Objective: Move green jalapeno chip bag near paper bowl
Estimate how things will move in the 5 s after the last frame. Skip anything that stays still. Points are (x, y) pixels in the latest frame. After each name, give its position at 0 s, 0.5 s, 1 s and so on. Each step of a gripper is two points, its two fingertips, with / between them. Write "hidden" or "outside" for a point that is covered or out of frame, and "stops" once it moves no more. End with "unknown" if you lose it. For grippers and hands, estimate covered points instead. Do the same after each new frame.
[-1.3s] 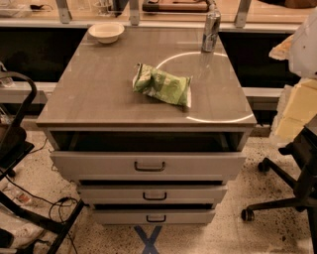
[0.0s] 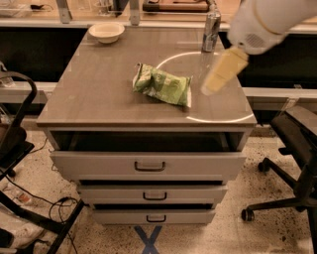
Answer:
green jalapeno chip bag: (162, 86) (162, 86) (162, 86) (162, 86) (163, 84) (164, 83) (164, 82) (164, 79) (172, 60) (174, 28) (172, 12)
robot gripper with yellow fingers: (207, 94)/(205, 87) (181, 90)/(182, 80) (156, 85)/(160, 73) (151, 95)/(158, 79) (152, 94)/(157, 82) (155, 89)/(157, 84) (155, 89)/(157, 84) (155, 85)/(157, 81) (163, 64)/(165, 60) (166, 32)/(168, 28) (164, 13)/(166, 9)

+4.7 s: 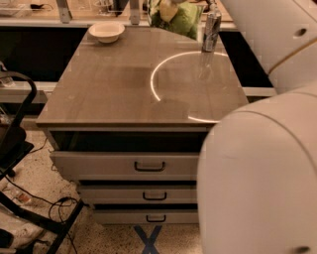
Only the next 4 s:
green jalapeno chip bag: (175, 18) (170, 9) (164, 5) (154, 8) (147, 10) (145, 20) (146, 25) (147, 27) (149, 30)
robot gripper with yellow fingers: (166, 22)/(168, 17) (163, 9)/(165, 5) (157, 4)/(159, 1) (147, 9)/(151, 5) (141, 12)/(146, 9) (140, 21)/(145, 18) (139, 26)/(147, 23) (139, 30)/(149, 25) (138, 33)/(152, 27)

